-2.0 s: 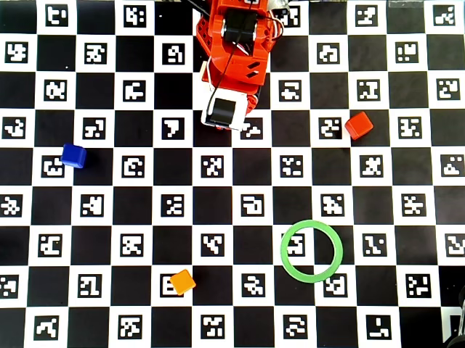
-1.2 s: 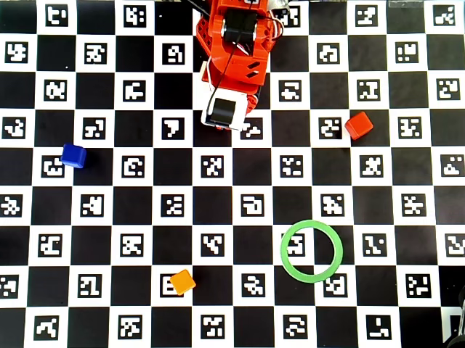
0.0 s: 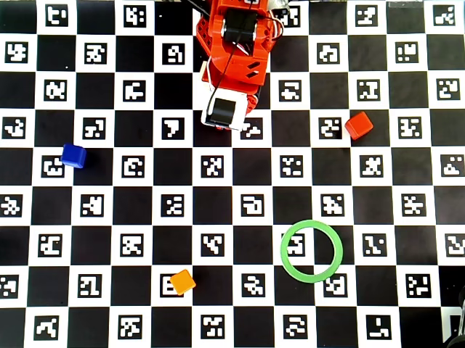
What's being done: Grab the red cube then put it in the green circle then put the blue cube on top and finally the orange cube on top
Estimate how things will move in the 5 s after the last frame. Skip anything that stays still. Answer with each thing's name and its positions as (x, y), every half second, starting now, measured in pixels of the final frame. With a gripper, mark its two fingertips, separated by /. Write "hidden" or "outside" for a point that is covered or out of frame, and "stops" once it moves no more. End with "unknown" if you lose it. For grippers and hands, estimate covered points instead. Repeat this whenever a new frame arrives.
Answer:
red robot gripper: (219, 129)/(221, 125) (219, 129)/(221, 125) (219, 129)/(221, 125) (219, 129)/(221, 125) (219, 129)/(221, 125) (234, 126)/(226, 119) (271, 129)/(255, 113) (319, 138)/(301, 108) (367, 146)/(346, 103) (376, 148)/(354, 106) (376, 149)/(353, 109)

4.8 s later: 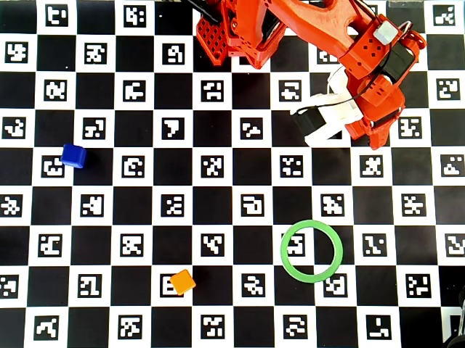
red cube: (359, 125) (359, 125) (359, 125) (359, 125) (359, 125) (358, 124) (353, 128) (351, 158) (343, 196) (329, 232) (322, 246)
red robot gripper: (375, 149)/(353, 109) (377, 149)/(353, 109) (378, 150)/(353, 111) (379, 149)/(353, 112) (373, 145)/(353, 112) (366, 138)/(352, 113) (359, 139)/(347, 118) (357, 172)/(347, 147) (348, 212)/(340, 185) (333, 247)/(327, 221) (325, 263)/(320, 235)

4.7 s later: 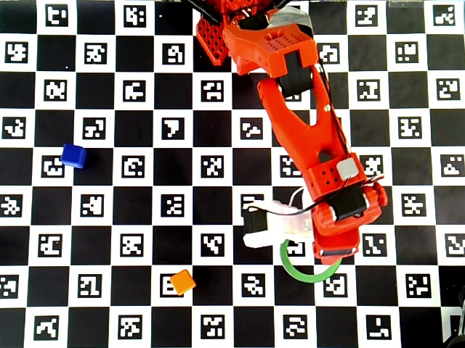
red cube: (324, 246) (320, 247) (316, 248) stops
red robot gripper: (328, 261)/(322, 235) (324, 265)/(318, 235) (320, 269)/(314, 236) (317, 272)/(311, 236) (317, 274)/(312, 235) (317, 276)/(313, 233) (296, 264)/(294, 219) (242, 232)/(245, 183) (175, 220)/(183, 169) (108, 208)/(121, 154) (56, 198)/(72, 143)

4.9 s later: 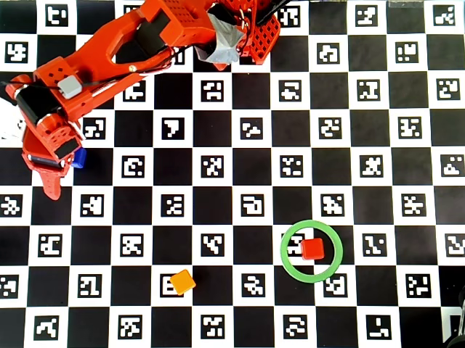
blue cube: (73, 155) (73, 155) (73, 155) (73, 155) (73, 155) (74, 154) (82, 152) (89, 151) hidden hidden hidden
red robot gripper: (54, 199)/(71, 143) (60, 195)/(74, 143) (65, 192)/(76, 143) (69, 189)/(79, 143) (70, 185)/(79, 143) (72, 175)/(80, 142) (79, 166)/(88, 141) (107, 171)/(115, 144) (175, 197)/(183, 169) (248, 219)/(249, 191) (301, 241)/(298, 214)

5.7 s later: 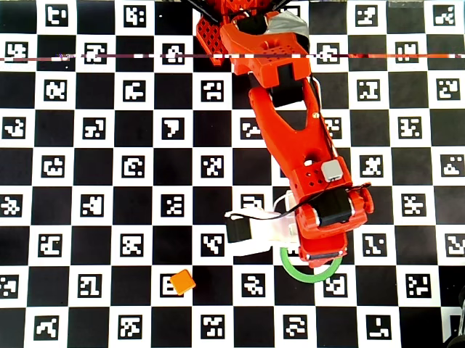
red robot gripper: (315, 264)/(312, 236) (320, 262)/(315, 236) (320, 263)/(315, 235) (319, 267)/(315, 235) (313, 270)/(310, 235) (282, 278)/(289, 237) (252, 285)/(268, 239) (218, 296)/(241, 247) (189, 306)/(215, 257) (169, 309)/(199, 266) (159, 308)/(193, 269)

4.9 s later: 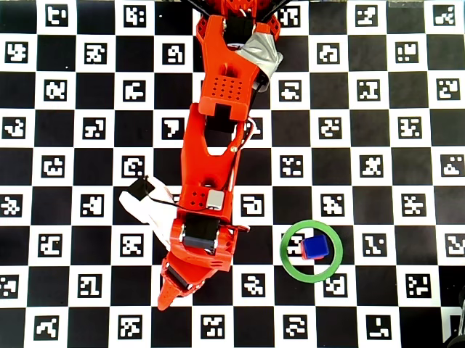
red robot gripper: (161, 309)/(193, 269) (155, 307)/(190, 270) (156, 303)/(189, 270) (170, 293)/(189, 270) (210, 285)/(221, 262) (257, 279)/(262, 253) (286, 273)/(286, 246) (302, 269)/(300, 241) (318, 264)/(314, 236) (324, 262)/(319, 234) (323, 262)/(318, 234)

